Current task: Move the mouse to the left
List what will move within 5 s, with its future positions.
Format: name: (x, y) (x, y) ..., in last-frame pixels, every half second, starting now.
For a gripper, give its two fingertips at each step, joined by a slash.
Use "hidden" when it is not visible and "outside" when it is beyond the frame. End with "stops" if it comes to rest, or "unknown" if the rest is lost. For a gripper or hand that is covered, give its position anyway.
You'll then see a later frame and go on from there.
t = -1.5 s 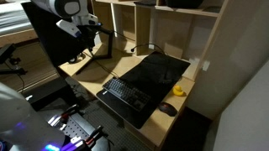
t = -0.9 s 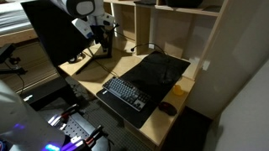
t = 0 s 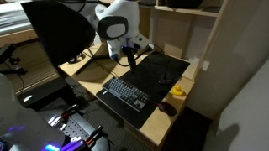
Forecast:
gripper: (133, 72)/(130, 62) (135, 75)/(133, 65) (159, 100)/(160, 88) (161, 101)/(164, 89) (164, 109)/(168, 98) (162, 110)/(167, 99) (164, 114)/(168, 103) (167, 115)/(171, 104) (163, 116)/(166, 105) (167, 121)/(170, 110) (170, 119)/(171, 111)

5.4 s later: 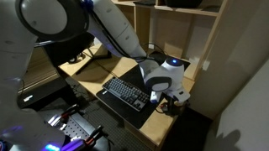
black and red computer mouse: (169, 108) (159, 86) (149, 80) (137, 72) (120, 66) (102, 66) (96, 74) (96, 75) stops
gripper: (170, 115)/(170, 106) (164, 90)/(161, 82) (153, 85)/(150, 77) (136, 71)/(132, 65) (121, 67)/(117, 62) (107, 67)/(102, 61) (96, 78)/(91, 73) (98, 80)/(92, 75) stops

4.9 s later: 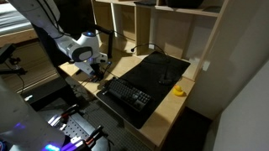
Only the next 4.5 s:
black and red computer mouse: (97, 77) (98, 71) (100, 66) (96, 71) (92, 75) (90, 79) (93, 80) (96, 80) (99, 81) (103, 81)
gripper: (100, 80)/(94, 76) (104, 74)/(98, 69) (104, 70)/(98, 65) (93, 77)/(87, 74) (91, 80)/(84, 77) (93, 82)/(87, 78) (95, 81)/(89, 77) (96, 81)/(90, 78) (102, 83)/(98, 79) (105, 83)/(100, 80)

